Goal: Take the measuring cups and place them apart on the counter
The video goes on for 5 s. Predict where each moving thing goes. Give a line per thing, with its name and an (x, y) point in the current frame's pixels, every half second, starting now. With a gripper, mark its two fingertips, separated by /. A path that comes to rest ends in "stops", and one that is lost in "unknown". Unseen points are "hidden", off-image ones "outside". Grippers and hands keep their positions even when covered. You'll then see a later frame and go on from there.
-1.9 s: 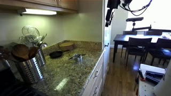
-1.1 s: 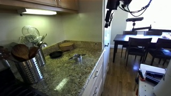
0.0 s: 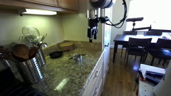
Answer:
small metal measuring cup: (79, 56) (79, 56) (79, 56) (79, 56) (79, 56) (79, 56) (78, 56) (78, 56) (74, 57) stops
medium metal measuring cup: (77, 57) (77, 57) (77, 57) (77, 57) (77, 57) (77, 57) (77, 57) (77, 57) (73, 57) stops
large metal measuring cup: (77, 58) (77, 58) (77, 58) (77, 58) (77, 58) (77, 58) (77, 58) (76, 57) (73, 59) stops
gripper: (95, 39)/(91, 42) (87, 43)/(83, 46) (83, 47)/(78, 50) (81, 50)/(76, 53) (82, 53)/(76, 56) (83, 55)/(77, 59) (82, 55)/(77, 59) (81, 56)/(77, 58) (80, 57)/(79, 58) (80, 57)/(79, 58) (80, 56)/(79, 57)

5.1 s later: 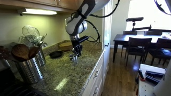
small metal measuring cup: (74, 56) (73, 56) (73, 55) (73, 55) (72, 56) (70, 58) (70, 62) (71, 64) (76, 67) stops
gripper: (80, 55)/(79, 56) (80, 54)/(78, 55) (79, 53)/(77, 54) (78, 52)/(77, 53) (77, 53)/(75, 54) (76, 56)/(75, 58) (77, 59)/(75, 61) (77, 60)/(76, 62) (78, 59)/(75, 63) (80, 55)/(75, 60) (83, 48)/(79, 52)

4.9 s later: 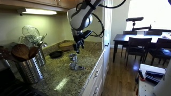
gripper: (83, 48)/(79, 53) (85, 45)/(82, 49) (83, 44)/(83, 49) (83, 43)/(84, 48) (82, 45)/(82, 49) (80, 46)/(81, 50) (78, 47)/(80, 51) (79, 48)/(81, 52) (77, 49)/(79, 53) (77, 50)/(80, 54) (78, 52)/(80, 55)

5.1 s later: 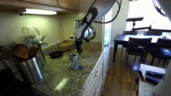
medium metal measuring cup: (74, 56) (74, 56) (74, 55) (74, 55) (74, 54) (75, 53) (75, 51) (76, 50) (77, 50) stops
gripper: (78, 52)/(80, 54) (79, 53)/(79, 54) (79, 53)/(80, 54) (79, 52)/(79, 52) (79, 50)/(79, 50) (79, 50)/(79, 50) (79, 47)/(79, 48) (81, 47)/(81, 47) (82, 47)/(82, 48) stops

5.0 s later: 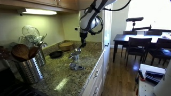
medium metal measuring cup: (79, 50) (80, 51) (82, 51) (83, 52) (84, 52) (84, 53) (84, 54) (83, 55) stops
gripper: (83, 47)/(83, 47) (85, 47)/(85, 48) (86, 48)/(87, 48) (88, 49)/(88, 49) (88, 49)/(88, 49) (88, 51)/(88, 51) (88, 50)/(88, 51) (88, 51)/(88, 51) (88, 54)/(88, 54) (90, 54)/(90, 55) (90, 53)/(90, 54)

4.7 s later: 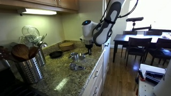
gripper: (90, 54)/(90, 55) (90, 53)/(90, 53) (90, 52)/(90, 52) (90, 51)/(90, 52) (90, 51)/(90, 52) (89, 52)/(89, 53) (89, 53)/(89, 53) (90, 52)/(90, 55) (90, 49)/(90, 56) stops

